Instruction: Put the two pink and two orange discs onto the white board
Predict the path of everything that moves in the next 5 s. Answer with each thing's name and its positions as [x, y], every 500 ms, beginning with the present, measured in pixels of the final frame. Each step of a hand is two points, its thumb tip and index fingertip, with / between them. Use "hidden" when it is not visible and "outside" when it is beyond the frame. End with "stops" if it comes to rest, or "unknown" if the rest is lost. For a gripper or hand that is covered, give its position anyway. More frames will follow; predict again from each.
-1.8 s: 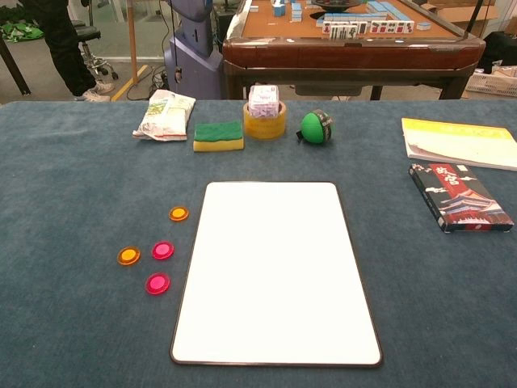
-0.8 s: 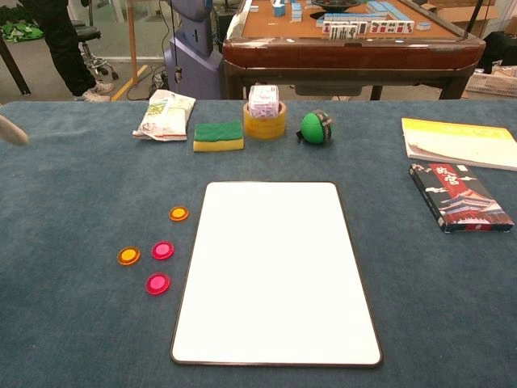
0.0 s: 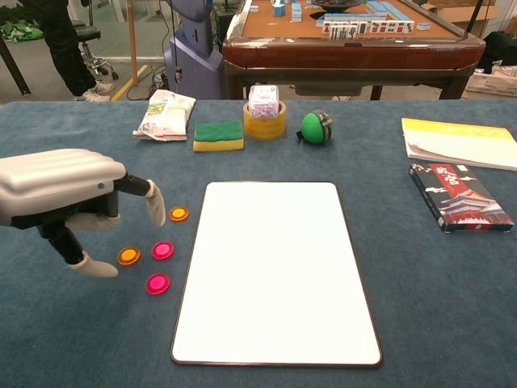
pink disc: [158, 284] [158, 284] [158, 284] [158, 284] [158, 284] [158, 283] [159, 281] [164, 276] [194, 257] [225, 275] [243, 289]
robot hand: [115, 272]/[160, 224] [132, 296]/[166, 256] [138, 298]/[168, 260] [144, 296]/[171, 264] [148, 295]/[172, 266] [150, 294]/[171, 268] [151, 293]/[170, 269] [157, 287]/[174, 264] [186, 269]/[204, 246] [209, 274]/[237, 245] [210, 270]/[242, 239]

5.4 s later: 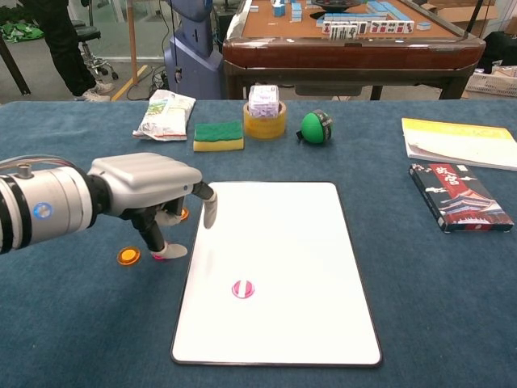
pink disc: [162, 251] [162, 251] [162, 251] [162, 251] [161, 250] [159, 249] [155, 247] [166, 242] [198, 238] [221, 251] [226, 260]
robot hand: [185, 251]/[208, 226] [171, 253]/[191, 231] [164, 257]/[183, 236] [161, 261]/[179, 241] [159, 262]/[175, 243] [156, 261]/[170, 243] [153, 259]/[166, 241] [164, 255]/[177, 236] [195, 252]/[209, 232] [215, 255]/[235, 232] [198, 255]/[221, 231]

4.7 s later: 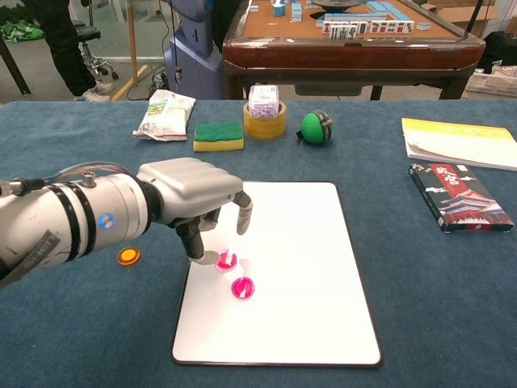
orange disc: [128, 255] [128, 255] [128, 255] [128, 255] [128, 255] [128, 255] [131, 259] [162, 229] [220, 196] [271, 188] [291, 221]
robot hand: [217, 258]/[241, 233] [186, 254]/[208, 230] [141, 250]/[162, 226] [132, 259]/[153, 236] [124, 262]/[143, 241] [119, 267]/[137, 246] [124, 269]/[139, 248] [155, 239]/[168, 219] [214, 206]/[227, 186] [266, 198]/[277, 179] [280, 201]/[305, 167]

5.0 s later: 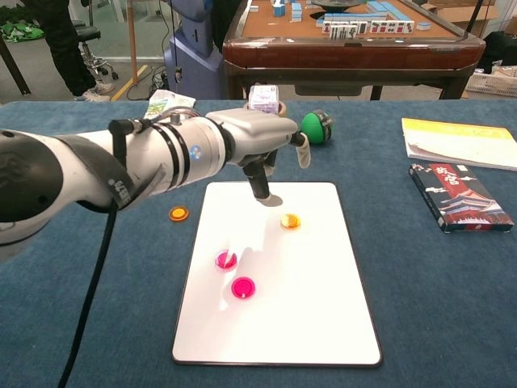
orange disc: [179, 213] [179, 213] [179, 213] [179, 213] [178, 214] [178, 214] [181, 213] [209, 198] [245, 189] [265, 193] [272, 196]
robot hand: [280, 201]/[305, 167] [220, 202]/[235, 176] [181, 206]/[192, 184] [175, 216]/[185, 194] [177, 221]/[187, 200] [176, 223]/[185, 204] [179, 222]/[187, 204] [207, 208]/[214, 189] [244, 200]/[251, 181] [262, 203]/[270, 184] [266, 202]/[276, 181]

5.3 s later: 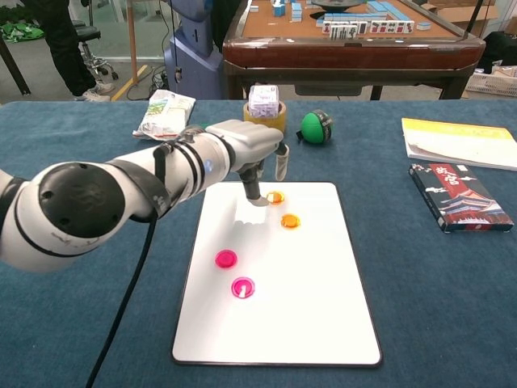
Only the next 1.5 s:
robot hand: [267, 202]/[279, 179] [248, 198]/[263, 173] [178, 187]/[196, 157] [77, 168]/[99, 127]

